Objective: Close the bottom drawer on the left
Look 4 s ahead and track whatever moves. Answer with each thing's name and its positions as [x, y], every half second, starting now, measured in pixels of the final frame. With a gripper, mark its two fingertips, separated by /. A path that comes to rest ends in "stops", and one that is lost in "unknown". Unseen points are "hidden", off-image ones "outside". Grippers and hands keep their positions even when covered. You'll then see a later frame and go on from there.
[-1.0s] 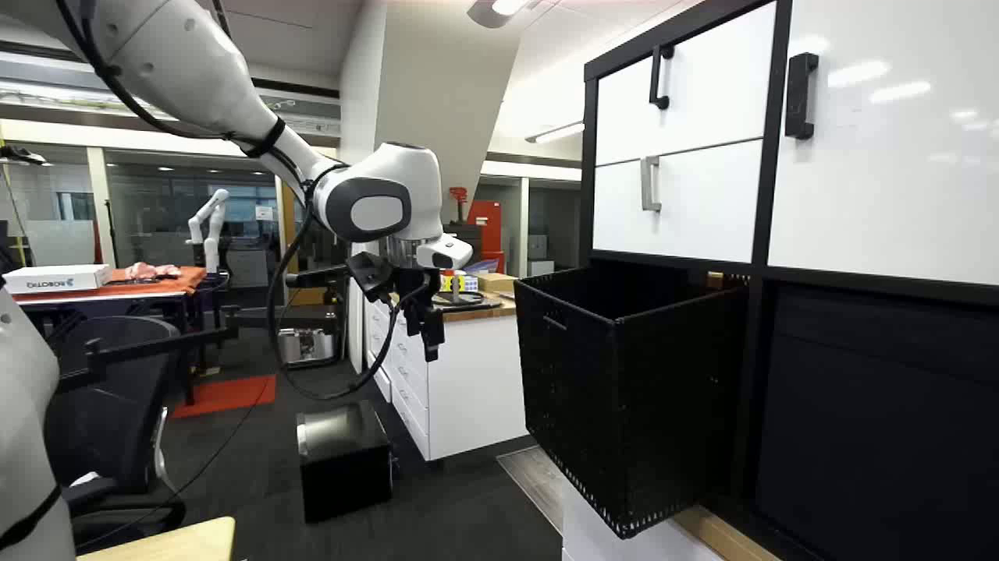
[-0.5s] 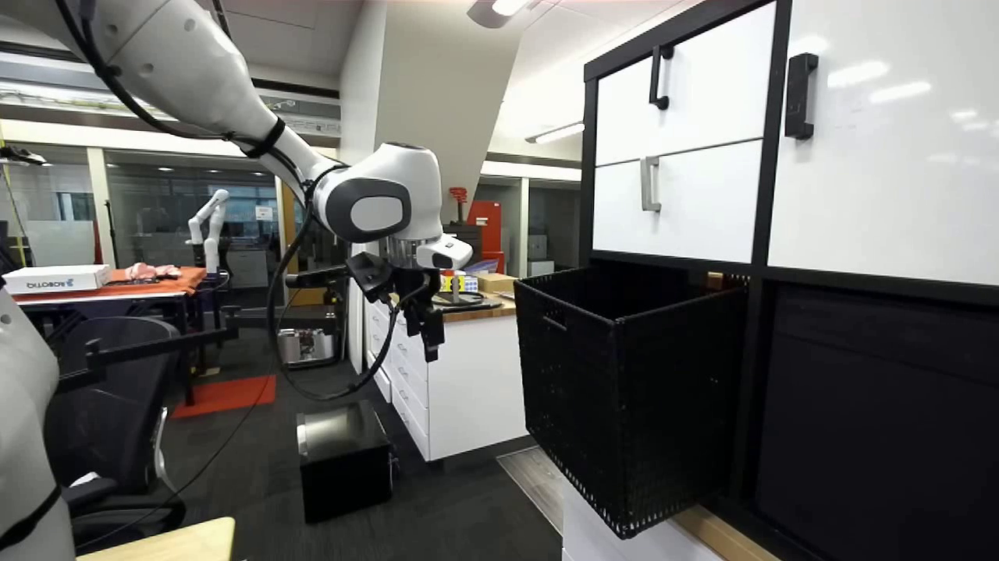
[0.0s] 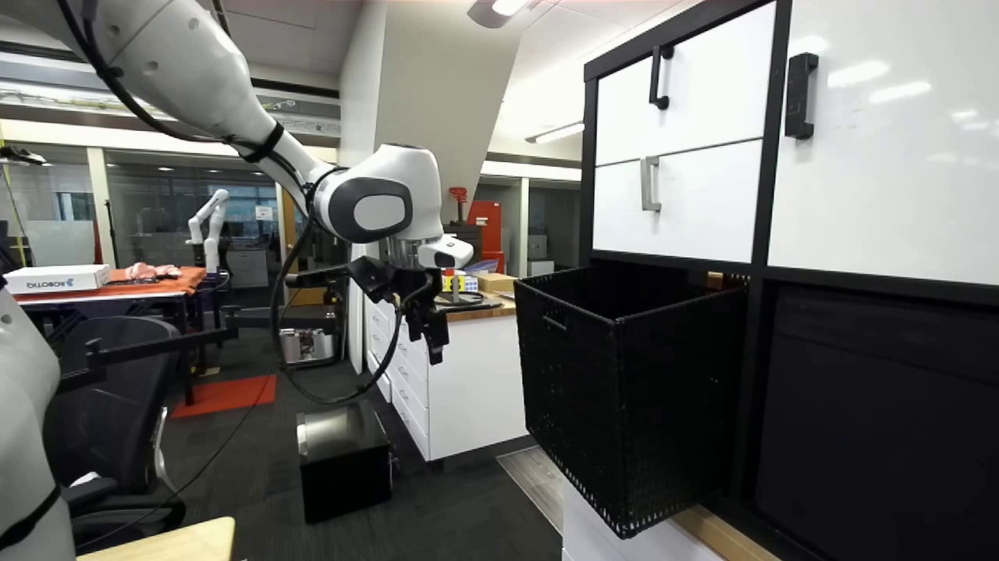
black woven basket drawer: [627, 390] [627, 390] [630, 389] [633, 388] [637, 386] [645, 383] [652, 379] stops
robot gripper: [437, 363]/[415, 340] [483, 375]/[455, 363] [522, 376]/[492, 369] [557, 371]/[527, 366] [593, 366]/[562, 363] [619, 363]/[587, 361] [644, 361]/[612, 359] [656, 361]/[624, 359] [613, 372]/[582, 368]

